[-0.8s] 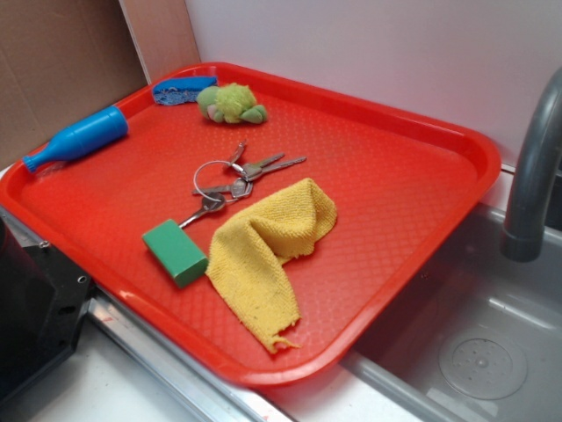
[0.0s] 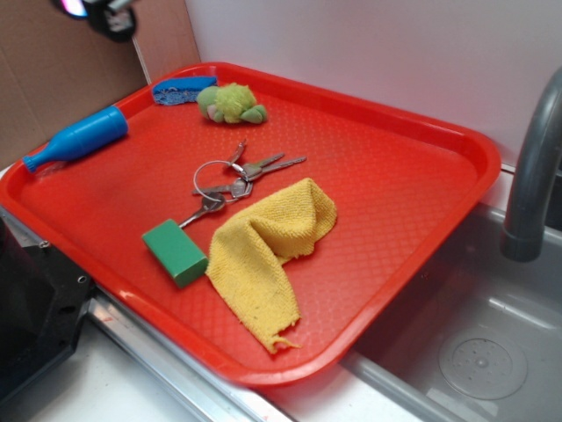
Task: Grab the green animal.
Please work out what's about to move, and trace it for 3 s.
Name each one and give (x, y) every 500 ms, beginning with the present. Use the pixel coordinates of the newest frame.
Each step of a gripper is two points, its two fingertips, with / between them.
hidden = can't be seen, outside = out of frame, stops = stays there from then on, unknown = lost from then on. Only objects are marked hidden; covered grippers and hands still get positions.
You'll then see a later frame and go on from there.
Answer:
green plush animal: (231, 104) (231, 104) (231, 104) (226, 114) (218, 55) hidden hidden
robot's right gripper: (96, 16)/(131, 33) (190, 36)/(208, 62) (228, 73)/(241, 102) (222, 106)/(232, 138) (192, 78)/(205, 100) outside outside

